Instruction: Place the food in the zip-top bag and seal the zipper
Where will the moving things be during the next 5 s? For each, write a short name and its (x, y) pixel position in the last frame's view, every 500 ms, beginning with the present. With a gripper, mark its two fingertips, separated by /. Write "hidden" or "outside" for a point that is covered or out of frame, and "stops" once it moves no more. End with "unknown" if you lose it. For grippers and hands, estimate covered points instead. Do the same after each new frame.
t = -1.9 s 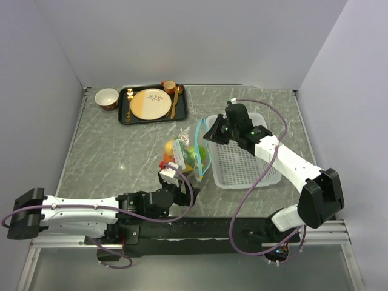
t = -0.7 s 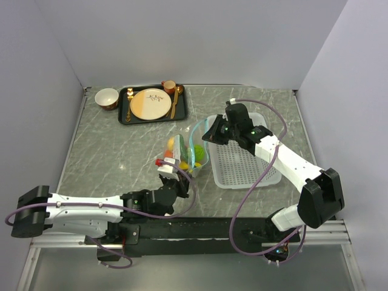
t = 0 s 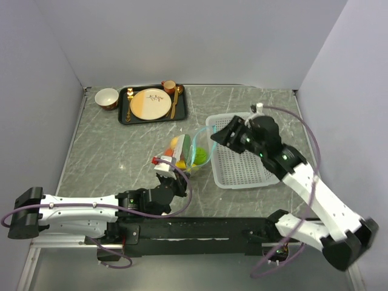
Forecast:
robot's left gripper: (189, 173)/(189, 173) (194, 175)/(194, 175) (196, 175)/(196, 175) (198, 175)/(198, 175) (198, 175)/(198, 175) (198, 175)/(198, 175) (198, 176)/(198, 176) (196, 176)/(196, 176) (198, 178)/(205, 181) (200, 173)/(203, 174) (200, 171)/(203, 171)
robot's right gripper: (211, 136)/(221, 141) (199, 161)/(206, 166) (196, 164)/(201, 169) (194, 167)/(199, 171) (196, 170)/(197, 171) (198, 170)/(198, 170) (199, 171)/(199, 171) (204, 169)/(205, 169) stops

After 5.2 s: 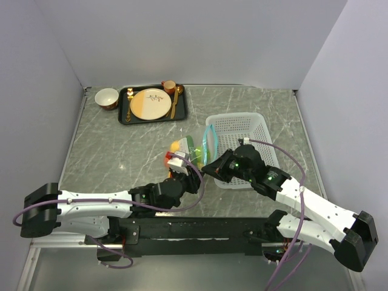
robot's left gripper: (200, 171)/(204, 172) (203, 172)/(203, 172) (203, 173)/(203, 173) (204, 175)/(204, 175) (207, 179)/(207, 179) (209, 178)/(209, 178) (210, 179)/(210, 179) (209, 178)/(209, 178) (208, 179)/(208, 179) stops
robot's right gripper: (203, 169)/(204, 169) (203, 169)/(204, 169) (204, 164)/(210, 170) (204, 165)/(210, 169) (203, 168)/(208, 171) (209, 170)/(214, 172) (208, 171)/(213, 174) (208, 173)/(211, 174) (209, 175)/(209, 175) (209, 173)/(209, 173) (210, 171)/(210, 171)

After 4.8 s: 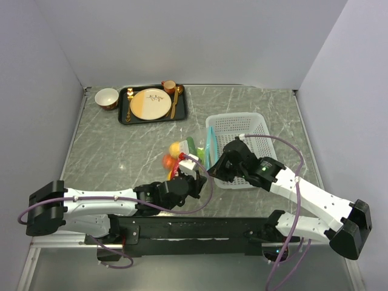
robot's left gripper: (207, 179)/(207, 179) (207, 180)/(207, 180) (205, 178)/(208, 180) (205, 178)/(217, 184) (208, 176)/(211, 177) (207, 175)/(210, 176) (208, 175)/(208, 175) (207, 177)/(207, 177) (205, 178)/(205, 178) (204, 178)/(204, 178) (200, 179)/(200, 179)
robot's right gripper: (209, 172)/(209, 172) (213, 169)/(213, 169) (215, 165)/(215, 166) (214, 166)/(214, 166) (212, 168)/(212, 168) (210, 170)/(210, 171) (209, 170)/(209, 170) (208, 170)/(208, 170) (209, 168)/(209, 168) (212, 163)/(212, 163) (211, 161)/(211, 161)

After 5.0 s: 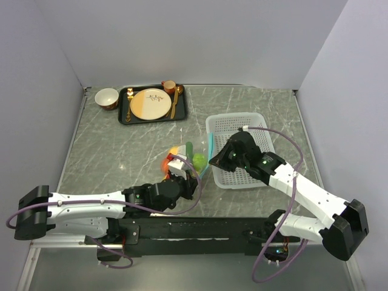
robot's left gripper: (200, 180)/(200, 180) (193, 182)/(193, 182) (187, 184)/(187, 184) (187, 186)/(187, 186) (188, 185)/(188, 185) (188, 185)/(188, 185) (187, 184)/(187, 184) (183, 183)/(183, 183) (180, 184)/(180, 184) stops
robot's right gripper: (211, 161)/(211, 161) (211, 160)/(211, 160) (215, 155)/(215, 155) (207, 154)/(215, 160) (205, 162)/(210, 165) (204, 162)/(208, 165) (206, 163)/(206, 163) (204, 159)/(204, 159) (208, 155)/(208, 155) (215, 146)/(215, 146) (219, 141)/(219, 141)

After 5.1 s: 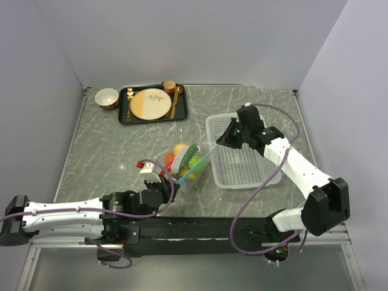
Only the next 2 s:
robot's left gripper: (179, 185)/(179, 185) (175, 186)/(182, 186) (159, 175)/(177, 174) (144, 157)/(163, 152) (137, 139)/(156, 133)
robot's right gripper: (219, 141)/(219, 141) (219, 139)/(220, 140) (223, 128)/(239, 135) (247, 132)/(263, 141) (266, 136)/(283, 148)

